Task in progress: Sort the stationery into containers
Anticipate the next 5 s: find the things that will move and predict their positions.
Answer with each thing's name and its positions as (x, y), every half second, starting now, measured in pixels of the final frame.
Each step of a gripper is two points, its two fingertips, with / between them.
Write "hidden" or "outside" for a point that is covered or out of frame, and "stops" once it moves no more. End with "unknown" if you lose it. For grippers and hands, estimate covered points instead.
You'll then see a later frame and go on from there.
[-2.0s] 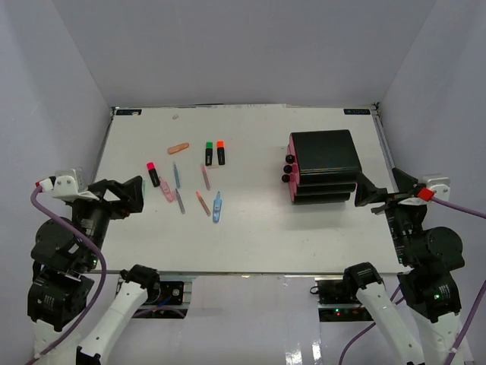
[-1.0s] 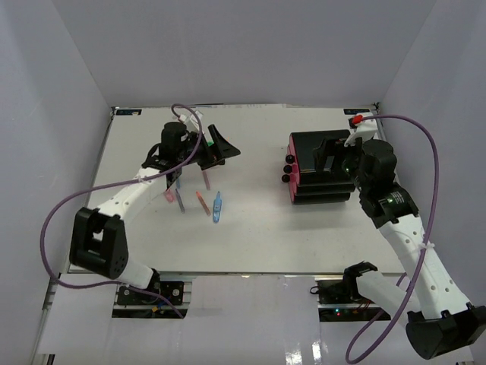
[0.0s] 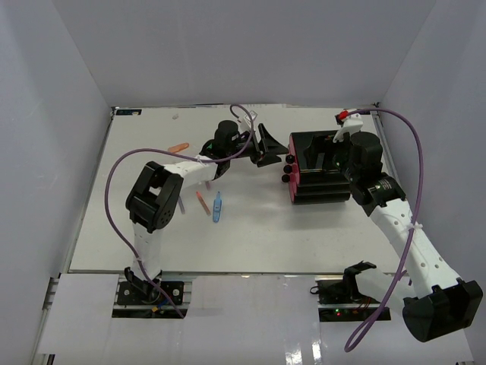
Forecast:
pink top drawer with black knob: (320, 157) (320, 157) (320, 157) (320, 157) (309, 158) (303, 158) stops
robot's left gripper: (282, 160)/(289, 152) (288, 165)/(294, 158) (290, 162)/(293, 158) (288, 162)/(291, 159) (274, 163)/(278, 160) (269, 164)/(272, 161) (261, 168)/(270, 159) (212, 147)/(229, 138) (145, 164)/(162, 153) (146, 169)/(159, 162) (148, 167)/(153, 164)
robot's right gripper: (305, 150)/(329, 147) (304, 152)/(327, 148) (302, 153)/(325, 149) (300, 156)/(323, 152) (300, 157)/(323, 154) (300, 157)/(323, 154) (301, 156)/(324, 153) (305, 153)/(329, 149) (307, 158)/(331, 153) stops

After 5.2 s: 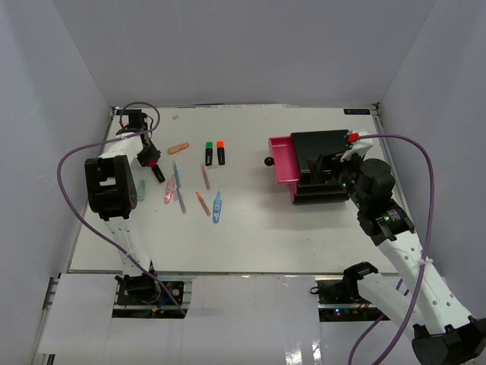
black highlighter with pink cap: (156, 171) (209, 138) (265, 142) (285, 154) (289, 162) stops
black highlighter with green cap: (209, 154) (209, 154) hidden hidden hidden (209, 154) (209, 154) (208, 154) (208, 149) (222, 129) (267, 132)
robot's left gripper: (149, 164)/(155, 161) (210, 116)/(215, 113) (274, 125)/(279, 122) (281, 135)/(288, 131) (270, 137)/(285, 130) (219, 123)/(236, 119) (203, 152)/(219, 150) (201, 152)/(214, 150) (203, 151)/(209, 150) (218, 125)/(225, 123) (275, 130)/(281, 127)
robot's right gripper: (309, 160)/(334, 154) (309, 160)/(333, 154) (309, 160)/(334, 155) (312, 163)/(337, 157) (313, 165)/(338, 159) (312, 165)/(338, 159) (312, 167)/(337, 161) stops

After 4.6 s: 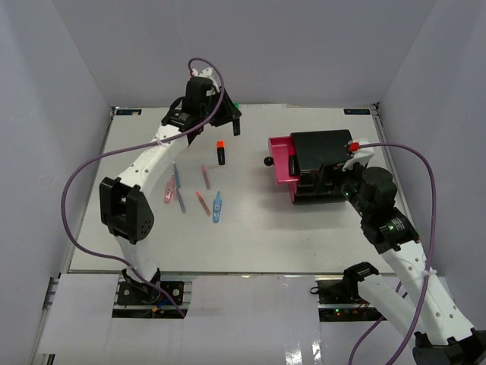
black highlighter with green cap: (236, 119) (277, 136) (281, 165) (281, 166) (280, 166) (280, 166) (280, 166) (280, 166) (279, 166) (277, 166) (275, 167)
black highlighter with orange cap: (221, 153) (221, 153) hidden hidden (221, 153) (221, 152) (228, 146) (251, 129) (271, 136) (284, 158) (284, 165)
robot's left gripper: (234, 117)/(241, 114) (276, 133)/(282, 131) (278, 145)/(289, 140) (248, 135)/(263, 132) (217, 141)/(232, 137) (213, 151)/(227, 149) (217, 150)/(223, 148) (237, 128)/(243, 126) (275, 137)/(281, 134) (281, 145)/(291, 141) (264, 141)/(278, 139)

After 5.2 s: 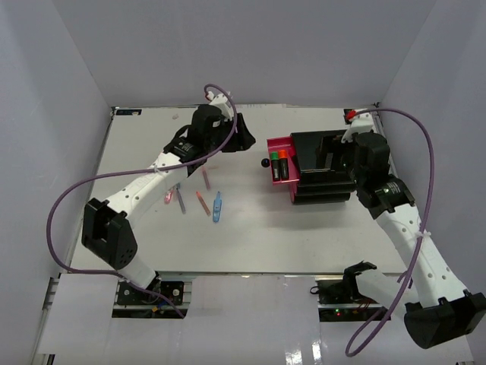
pink top drawer with black knob: (298, 159) (298, 159) (298, 159) (300, 159) (303, 159) (306, 158) (317, 157) stops
black highlighter with green cap: (275, 167) (275, 167) (275, 167) (277, 166) (279, 166) (282, 165) (294, 164) hidden hidden hidden hidden
robot's left gripper: (241, 141)/(255, 140) (245, 162)/(256, 166) (256, 161)/(265, 169) (260, 156)/(268, 165) (263, 158)/(270, 167) (267, 158)/(274, 167) (282, 154)/(289, 163) (288, 154)/(295, 164) (272, 152)/(284, 162) (265, 169)/(278, 167) (270, 175)/(281, 168)
robot's right gripper: (318, 150)/(344, 148) (336, 139)/(358, 145) (332, 143)/(353, 149) (335, 144)/(356, 150) (336, 142)/(358, 148) (333, 147)/(354, 153) (332, 148)/(353, 154) (333, 148)/(354, 154) (333, 140)/(355, 142) (312, 150)/(334, 146) (304, 156)/(327, 152)

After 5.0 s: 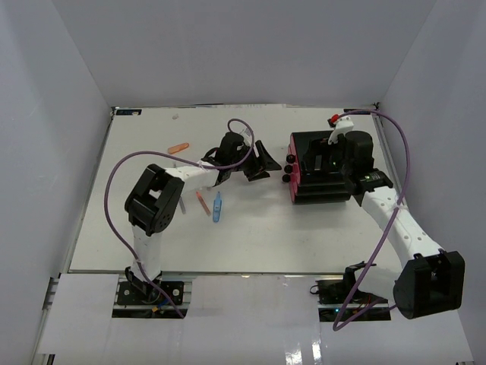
pink middle drawer with black knob: (319, 167) (319, 167) (319, 167) (319, 167) (318, 167) (309, 168) (302, 169) stops
robot's left gripper: (270, 175)/(281, 168) (277, 171)/(286, 164) (281, 170)/(287, 165) (285, 170)/(290, 165) (286, 169)/(289, 166) (274, 168)/(277, 165) (266, 170)/(269, 168) (260, 173)/(268, 167) (235, 162)/(252, 156) (174, 161)/(194, 154) (169, 166)/(183, 161)
robot's right gripper: (304, 156)/(327, 152) (304, 156)/(326, 152) (304, 156)/(326, 152) (303, 156)/(326, 152) (303, 156)/(326, 152) (303, 156)/(326, 152) (303, 156)/(326, 152) (303, 156)/(326, 152) (305, 161)/(327, 156) (303, 167)/(325, 160) (303, 170)/(326, 164)

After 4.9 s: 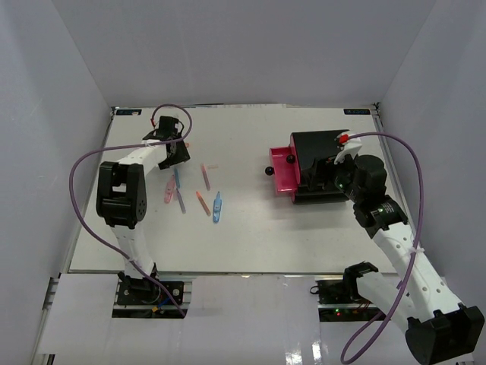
slim blue pen: (176, 175) (179, 175) (184, 173) (234, 151) (276, 163) (287, 161) hidden hidden hidden hidden hidden
robot's left gripper: (168, 166)/(183, 160) (173, 166)/(182, 163) (179, 164)/(181, 164) (233, 136)/(235, 135) (276, 149)/(278, 148) (279, 151)/(284, 148) (261, 148)/(274, 143) (191, 165)/(210, 158) (195, 181)/(209, 177) (200, 177)/(203, 176) (214, 165)/(215, 165)

